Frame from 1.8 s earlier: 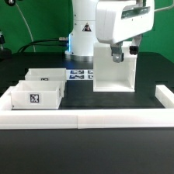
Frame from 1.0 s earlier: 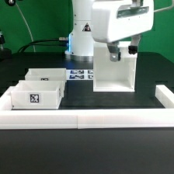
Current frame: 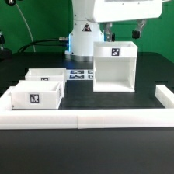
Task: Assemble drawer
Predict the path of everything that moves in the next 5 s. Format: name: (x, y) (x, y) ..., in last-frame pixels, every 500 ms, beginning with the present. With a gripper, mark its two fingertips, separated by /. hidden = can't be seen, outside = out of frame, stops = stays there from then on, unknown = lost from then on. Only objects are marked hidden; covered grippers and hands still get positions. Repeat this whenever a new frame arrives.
white drawer housing: (115, 66) (115, 66) (115, 66) (115, 66) (115, 66) (115, 66) (115, 66) (117, 73) (126, 80) (133, 84) (132, 83)
gripper: (112, 40)/(133, 38) (115, 38)/(140, 37) (119, 41)/(143, 40) (119, 47)/(143, 46) (128, 49)/(140, 48) (133, 48)/(135, 48) (133, 49)/(134, 49) (138, 54)/(139, 53) (148, 60)/(150, 59) (156, 63)/(158, 63) (157, 62)/(159, 62)

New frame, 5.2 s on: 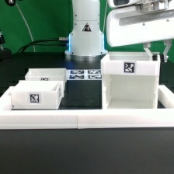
white drawer housing: (130, 83) (130, 82) (134, 81) (140, 80) (144, 80) (146, 81) (148, 82) (148, 83) stops
gripper: (158, 62)/(160, 62) (157, 61)/(159, 61) (158, 61)/(159, 61) (161, 61)/(163, 61) (158, 63)/(159, 64) (166, 67)/(167, 67) (170, 68)/(171, 68) (171, 69)/(172, 69) (170, 69)/(170, 69) (165, 69)/outside (161, 63)/outside

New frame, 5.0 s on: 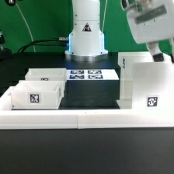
gripper: (161, 63)/outside (149, 41)/(167, 36) (140, 44)/(170, 38) (120, 47)/(152, 41) (115, 49)/(146, 42) (81, 51)/(111, 48) (70, 54)/(100, 51) (58, 62)/(86, 60) (51, 78)/(79, 77) (50, 83)/(77, 82) (44, 88)/(71, 87)

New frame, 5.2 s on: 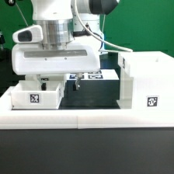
white drawer with knob: (37, 95) (37, 95) (37, 95) (37, 95) (40, 93) (45, 89) (50, 90) (58, 94) (64, 94) (69, 95) (75, 96)
gripper: (45, 91)/(72, 90) (46, 95)/(72, 95) (54, 96)/(66, 95) (59, 96)/(61, 96) (60, 95)/(62, 95) (64, 86)/(66, 86) (64, 87)/(66, 87) (68, 91)/(69, 90) (65, 91)/(66, 90) (66, 91)/(66, 90) (68, 91)/(68, 90)

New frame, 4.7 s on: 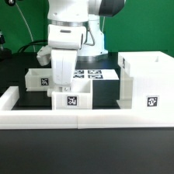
white drawer with knob: (71, 95) (78, 96) (79, 96) (91, 97) (94, 98) (94, 98) (103, 99) (106, 100) (106, 100) (107, 100) (109, 100)
gripper: (66, 91)/(66, 90) (72, 91)/(72, 90) (72, 92)/(72, 91) (81, 93)/(81, 92) (82, 94)/(82, 94) (83, 95)/(83, 94) (93, 95)/(93, 95) (93, 97)/(93, 96) (94, 97)/(94, 96) (96, 97)/(96, 96) (96, 98)/(96, 97)

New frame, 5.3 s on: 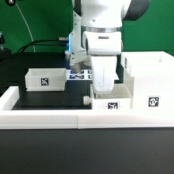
white drawer with knob: (110, 100) (113, 100) (115, 101) (116, 101) (116, 101) (116, 101) (117, 100) (119, 100) stops
gripper: (99, 98)/(99, 97) (104, 97)/(104, 97) (106, 98)/(104, 90) (99, 86)/(98, 77) (76, 88)/(76, 79) (69, 98)/(70, 88) (85, 103)/(86, 92) (87, 103)/(88, 92) (89, 105)/(88, 94) (89, 105)/(87, 94) (90, 107)/(89, 95)

